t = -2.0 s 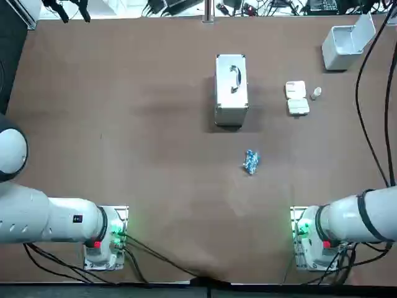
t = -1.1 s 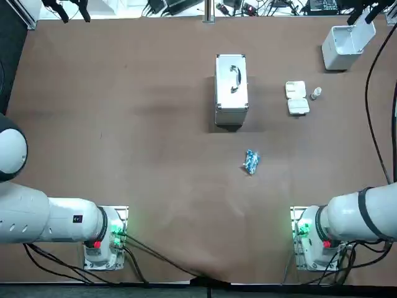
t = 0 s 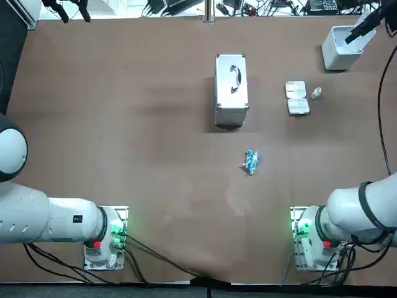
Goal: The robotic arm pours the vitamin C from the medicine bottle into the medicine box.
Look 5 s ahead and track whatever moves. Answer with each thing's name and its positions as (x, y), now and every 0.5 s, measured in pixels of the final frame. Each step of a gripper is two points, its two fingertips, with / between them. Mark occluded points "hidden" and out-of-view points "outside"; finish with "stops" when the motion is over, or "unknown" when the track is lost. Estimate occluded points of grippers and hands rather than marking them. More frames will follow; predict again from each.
right gripper: (347, 42)/(353, 32) (342, 53)/(344, 39) (341, 68)/(341, 53) (334, 79)/(334, 64) (329, 88)/(329, 72) (326, 95)/(327, 79) (323, 101)/(324, 85) (322, 100)/(324, 84) (319, 102)/(322, 86) (318, 99)/(321, 83) (317, 98)/(320, 82)

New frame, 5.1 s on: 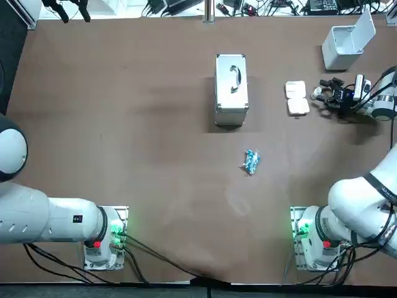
small white medicine bottle: (316, 93) (316, 93) (316, 93) (316, 93) (316, 93) (315, 92) (314, 89) (321, 80) (321, 76) (318, 78) (316, 82)
right gripper: (317, 97)/(320, 82) (316, 97)/(319, 83) (315, 96)/(318, 84) (314, 96)/(317, 85) (314, 95)/(316, 86) (313, 95)/(315, 86) (312, 91)/(314, 82) (318, 84)/(320, 74) (317, 80)/(319, 70) (314, 82)/(316, 72) (313, 88)/(313, 77)

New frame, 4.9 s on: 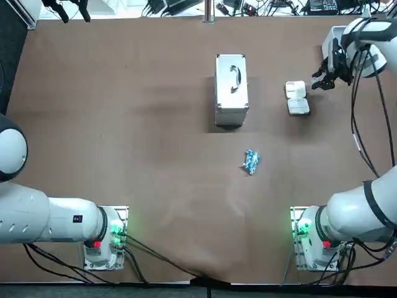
small white medicine bottle: (316, 82) (317, 84) (311, 85) (308, 85) hidden hidden hidden hidden hidden hidden (302, 72)
right gripper: (313, 87)/(313, 76) (315, 91)/(315, 79) (309, 91)/(309, 80) (307, 89)/(306, 80) (303, 88)/(303, 79) (302, 90)/(301, 81) (300, 92)/(300, 83) (300, 94)/(299, 85) (300, 94)/(299, 85) (299, 88)/(299, 78) (302, 77)/(301, 68)

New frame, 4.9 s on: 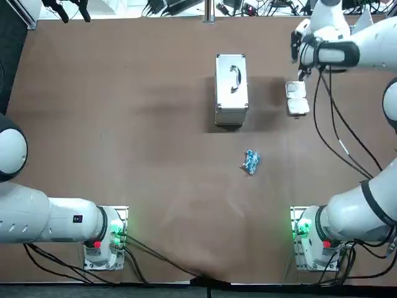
small white medicine bottle: (301, 74) (305, 64) (308, 61) (312, 61) (317, 60) (318, 72) (320, 84) (320, 90) (320, 94) (320, 98) (319, 99)
right gripper: (301, 79)/(300, 70) (304, 70)/(304, 60) (306, 67)/(307, 57) (310, 66)/(311, 55) (313, 65)/(315, 54) (314, 77)/(316, 66) (317, 88)/(318, 77) (318, 94)/(319, 83) (318, 98)/(319, 87) (318, 101)/(319, 91) (318, 103)/(319, 91)

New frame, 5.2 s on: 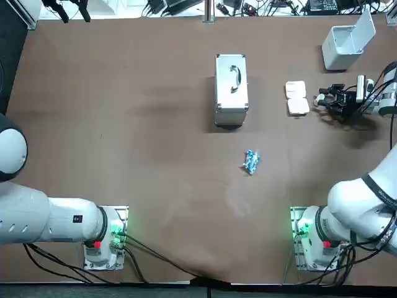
right gripper: (318, 103)/(319, 91) (321, 101)/(323, 85) (325, 95)/(328, 79) (329, 83)/(331, 69) (324, 76)/(329, 66) (322, 70)/(331, 63) (322, 63)/(335, 58) (322, 56)/(339, 52) (333, 40)/(353, 37) (339, 25)/(362, 25) (341, 19)/(364, 19)

